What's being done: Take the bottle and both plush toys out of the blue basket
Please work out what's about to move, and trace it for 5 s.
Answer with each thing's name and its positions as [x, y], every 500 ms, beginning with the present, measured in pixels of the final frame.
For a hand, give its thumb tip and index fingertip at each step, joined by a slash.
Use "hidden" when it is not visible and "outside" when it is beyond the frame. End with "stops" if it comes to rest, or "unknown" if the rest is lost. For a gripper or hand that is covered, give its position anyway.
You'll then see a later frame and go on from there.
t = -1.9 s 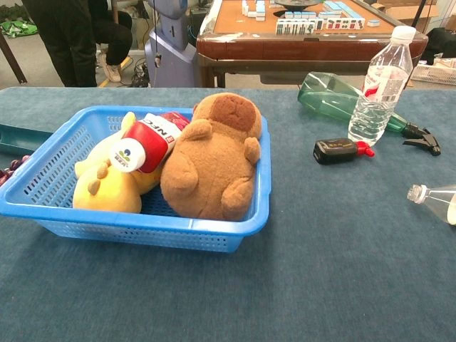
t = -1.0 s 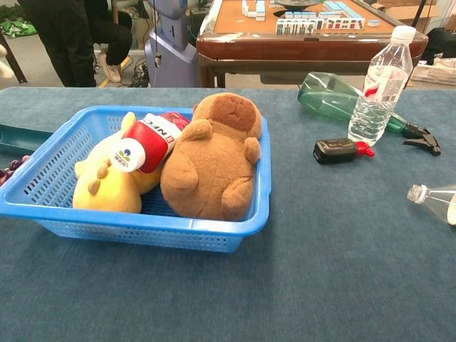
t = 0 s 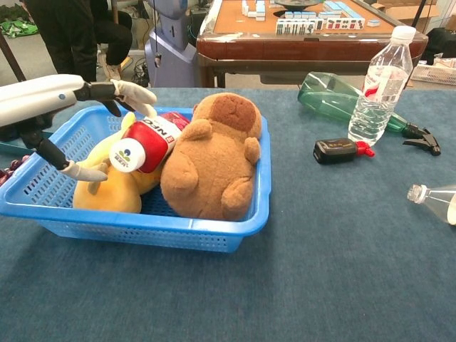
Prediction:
red NFC juice bottle: [151, 140] [153, 139] [166, 128] [165, 124] [161, 103] [117, 57] [70, 57] [79, 81] [87, 89] stops
yellow plush toy: [115, 173] [115, 173] [126, 165] [130, 155] stops
brown capybara plush toy: [213, 159] [213, 159] [223, 147] [222, 138] stops
blue plastic basket: [140, 177] [140, 177] [151, 169] [152, 160] stops
left robot hand: [105, 177]/[154, 115] [135, 169]/[173, 108] [165, 148]/[192, 91] [163, 144]/[185, 108] [154, 116]/[170, 80] [108, 43]/[112, 10] [68, 40]/[65, 10] [75, 61]/[74, 25] [70, 57]/[76, 17] [74, 90]/[103, 43] [88, 140]/[134, 94]

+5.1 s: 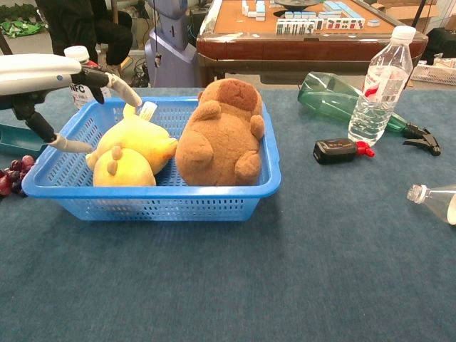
yellow plush toy: [130, 153] [130, 153] [135, 155] [133, 155] [123, 139] [89, 90] [40, 79] [10, 99] [23, 115] [35, 112] [38, 108]
left robot hand: [90, 149]/[139, 104] [99, 170]/[147, 135] [117, 172]/[161, 143] [113, 170]/[140, 148] [106, 135]/[112, 113] [69, 79]/[75, 54] [22, 66]/[26, 41] [2, 79]/[3, 57] [0, 82]/[11, 59] [3, 54]/[5, 20] [2, 43]/[0, 4]

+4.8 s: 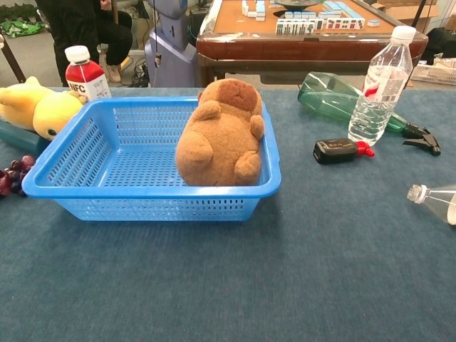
brown capybara plush toy: [221, 137] [221, 137] [221, 137] [219, 138] [205, 145] [193, 150] [178, 147] [172, 100] [270, 86] [347, 112] [353, 155]
right robot hand: outside outside [284, 117]/[223, 59] [267, 126]/[208, 77] [245, 138]/[190, 96] [230, 142]/[188, 112] [214, 135]/[175, 108] [210, 81]/[172, 49] [314, 62]/[274, 26] [392, 87]/[348, 50] [393, 131]/[345, 96]

